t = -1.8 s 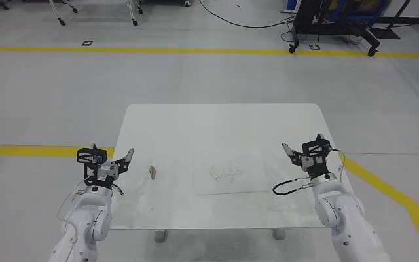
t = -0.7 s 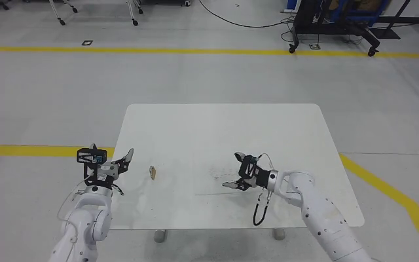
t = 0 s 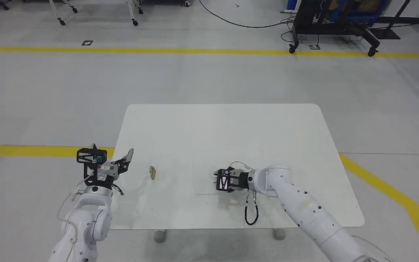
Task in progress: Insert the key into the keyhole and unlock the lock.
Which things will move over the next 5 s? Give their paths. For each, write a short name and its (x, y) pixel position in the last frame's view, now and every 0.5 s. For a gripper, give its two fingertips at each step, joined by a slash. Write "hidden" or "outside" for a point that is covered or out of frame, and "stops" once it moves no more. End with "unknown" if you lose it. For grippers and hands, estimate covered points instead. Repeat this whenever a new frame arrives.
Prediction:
small silver key: (216, 178) (215, 175) (219, 172) (219, 172) (223, 169) (224, 167) (224, 164) (224, 163) (226, 161) (223, 157) (219, 158)
white foam block: (230, 169) (228, 167) (230, 165) (230, 164) (233, 161) (233, 160) (234, 160) stops
robot's left gripper: (95, 145)/(137, 150) (95, 145)/(137, 150) (95, 145)/(137, 150) (128, 131)/(166, 144) (169, 119)/(200, 142) (191, 128)/(214, 154) (191, 136)/(212, 162) (186, 129)/(209, 154) (172, 117)/(201, 142) (189, 126)/(185, 136) (204, 140)/(202, 150)
robot's right gripper: (214, 185)/(215, 174) (213, 175)/(213, 175) (216, 172)/(216, 172) (216, 171)/(216, 171) (221, 168)/(221, 168) (221, 165)/(221, 165) (221, 163)/(221, 163) (222, 160)/(223, 160) (223, 160)/(223, 160) (225, 154)/(225, 154) (223, 154)/(223, 154)

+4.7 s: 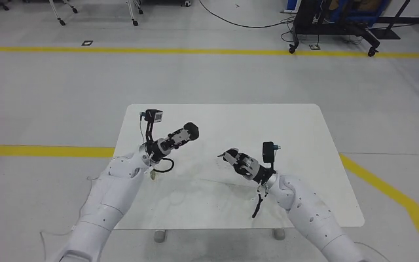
small silver key: (222, 155) (218, 157) (217, 153) (216, 153) (215, 153) (213, 146) (217, 159) (221, 170) (222, 171) (222, 171) (242, 154)
robot's left gripper: (197, 128)/(185, 134) (205, 142)/(205, 154) (213, 149)/(214, 155) (215, 154)/(215, 158) (214, 155)/(214, 155) (211, 149)/(211, 149) (214, 161)/(214, 161) (219, 172)/(219, 172) (219, 173)/(219, 173) (218, 172)/(219, 174) (212, 162)/(215, 179)
robot's right gripper: (223, 153)/(223, 153) (218, 157)/(218, 157) (219, 151)/(219, 150) (219, 150)/(219, 150) (217, 151)/(218, 150) (221, 161)/(223, 146) (224, 169)/(230, 147) (225, 175)/(226, 161) (223, 174)/(224, 165) (223, 170)/(223, 170) (244, 154)/(244, 153)

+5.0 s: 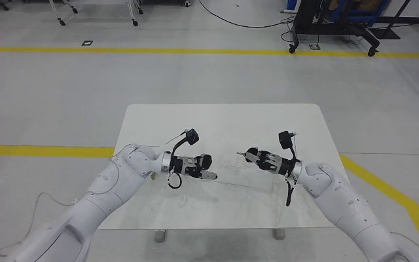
robot's left gripper: (212, 162)/(215, 179) (188, 134)/(195, 153) (139, 165)/(169, 182) (136, 171)/(168, 180) (145, 171)/(163, 175) (154, 173)/(155, 173) (158, 167)/(159, 167) (159, 171)/(160, 171) (159, 170)/(160, 170) (158, 170)/(162, 172) (156, 168)/(165, 171)

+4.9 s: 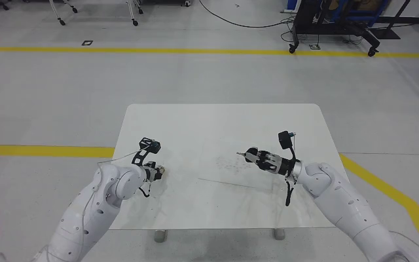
small silver key: (242, 154) (242, 154) (242, 154) (236, 150) (222, 139) (209, 134) (202, 140) (199, 144) (205, 144) (210, 143) (215, 142)
brass padlock: (160, 170) (161, 168) (174, 149) (191, 146) (197, 151) (198, 154) (193, 154) (191, 153) (193, 151) (196, 142) (200, 131)
robot's left gripper: (155, 168)/(165, 172) (161, 167)/(162, 167) (172, 145)/(172, 145) (188, 144)/(188, 144) (195, 147)/(195, 147) (197, 150)/(197, 150) (192, 145)/(192, 145) (196, 148)/(196, 148) (197, 145)/(197, 145) (203, 128)/(203, 128) (206, 123)/(206, 123)
robot's right gripper: (244, 154)/(244, 154) (244, 154)/(244, 154) (244, 154)/(244, 154) (242, 152)/(242, 152) (223, 135)/(223, 135) (208, 133)/(208, 133) (199, 144)/(199, 144) (200, 143)/(200, 143) (210, 144)/(210, 144) (220, 139)/(219, 139) (226, 140)/(226, 140)

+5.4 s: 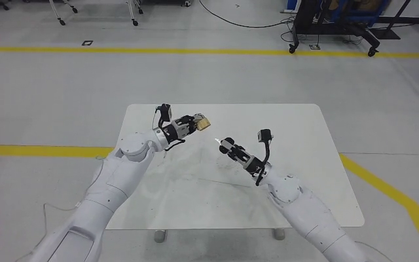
small silver key: (219, 141) (217, 139) (215, 137) (212, 137) (208, 140) (214, 136) stops
brass padlock: (202, 122) (204, 123) (206, 125) (207, 126) (208, 125) (209, 126) stops
robot's left gripper: (204, 116)/(204, 116) (207, 118)/(207, 118) (209, 120)/(209, 120) (210, 120)/(210, 120) (209, 120)/(209, 119) (210, 120)/(210, 120) (211, 122)/(211, 122) (214, 125)/(214, 124) (213, 122)/(213, 122) stops
robot's right gripper: (221, 140)/(221, 140) (218, 140)/(218, 140) (216, 137)/(216, 137) (215, 135)/(215, 135) (209, 141)/(209, 141) (215, 137)/(215, 138) (216, 137)/(216, 137) (217, 135)/(217, 135) (219, 133)/(221, 141) (227, 128)/(215, 148) (219, 134)/(218, 137)

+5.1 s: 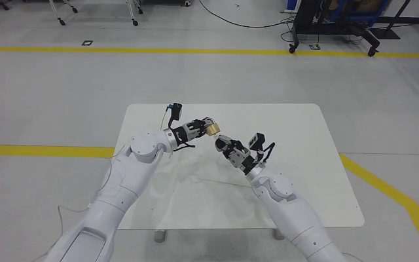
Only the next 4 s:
small silver key: (217, 136) (219, 135) (221, 134) (225, 131) (226, 130) (227, 132) (228, 149) (237, 167) (234, 164)
brass padlock: (211, 127) (213, 127) (215, 126) (218, 125) (219, 125) (220, 127) (222, 140) (232, 160) (231, 159)
robot's left gripper: (215, 121)/(215, 121) (216, 123)/(216, 123) (217, 122)/(218, 121) (219, 120)/(219, 120) (218, 119)/(219, 119) (217, 117)/(217, 117) (223, 132)/(223, 132) (234, 154)/(234, 154) (224, 147)/(243, 145)
robot's right gripper: (219, 134)/(217, 137) (218, 133)/(218, 134) (222, 131)/(221, 132) (225, 129)/(225, 130) (226, 130)/(226, 130) (231, 126)/(227, 130) (300, 115)/(268, 127) (304, 115)/(271, 127) (304, 115)/(271, 127)

